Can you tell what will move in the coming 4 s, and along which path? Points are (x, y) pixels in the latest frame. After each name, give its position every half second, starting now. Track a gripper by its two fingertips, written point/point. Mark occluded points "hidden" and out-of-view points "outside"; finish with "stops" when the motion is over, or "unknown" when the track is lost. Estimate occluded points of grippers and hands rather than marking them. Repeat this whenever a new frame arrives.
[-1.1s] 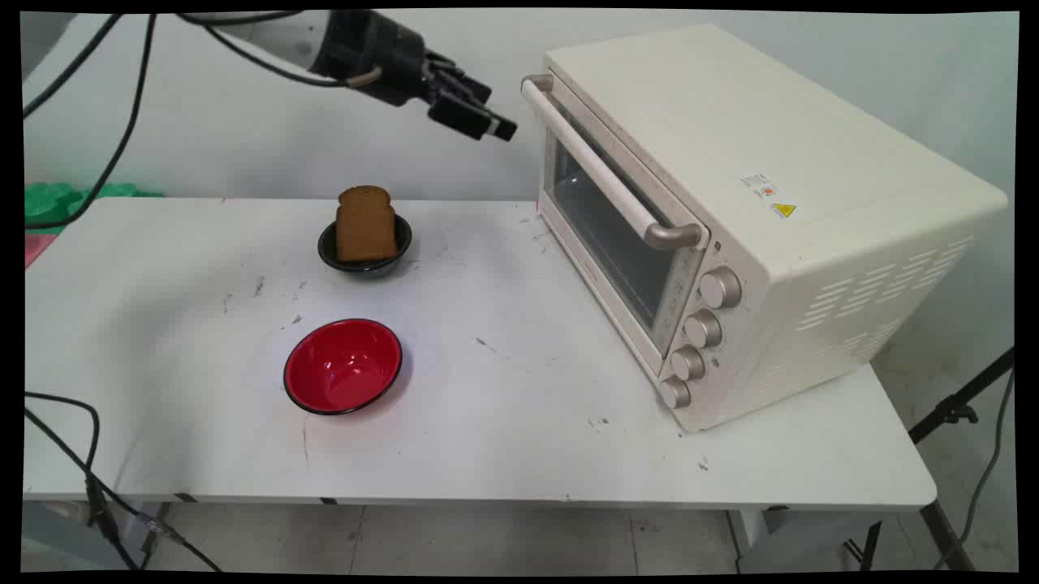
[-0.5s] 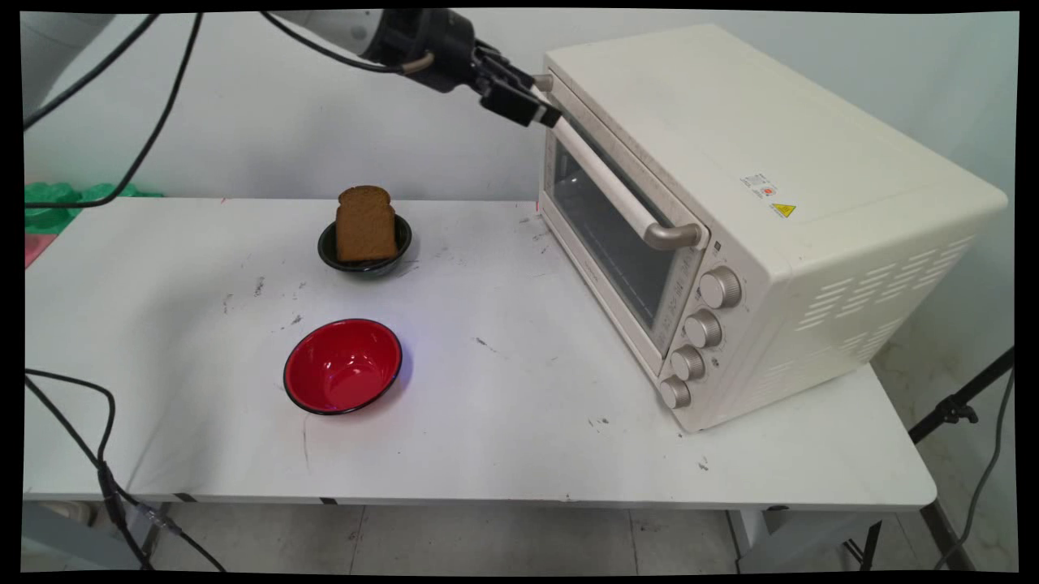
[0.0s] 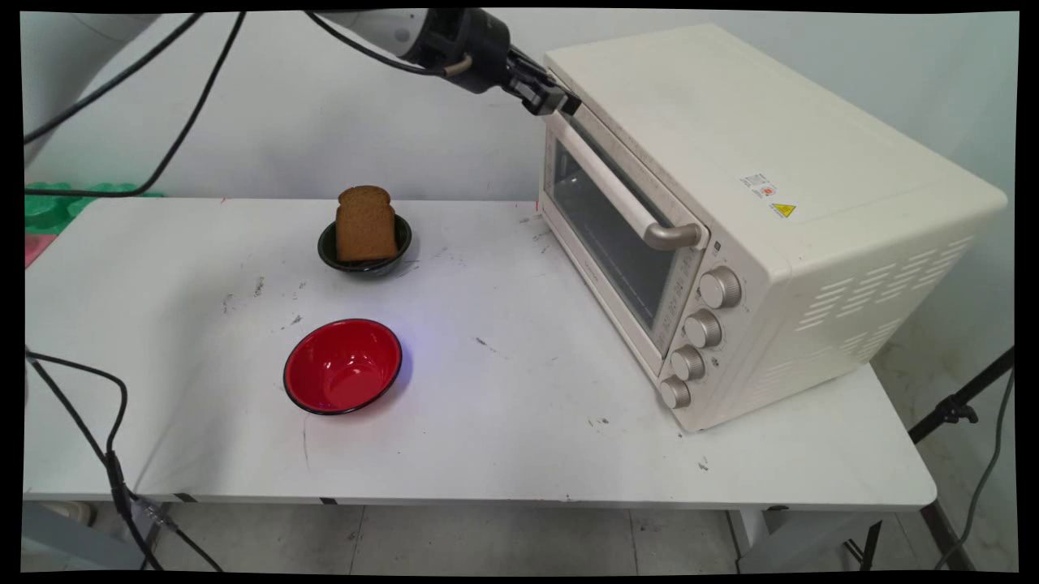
glass oven door with handle: (607, 217) (607, 217) (607, 217) (602, 220) (594, 223) (581, 229) (564, 238) (547, 250) (537, 260)
black robot gripper: (576, 107)/(555, 83) (589, 113)/(569, 92) (591, 121)/(576, 105) (581, 132)/(569, 118) (567, 143)/(557, 130) (543, 157)/(533, 144) (513, 172)/(503, 161) (485, 192)/(476, 180) (471, 204)/(463, 193)

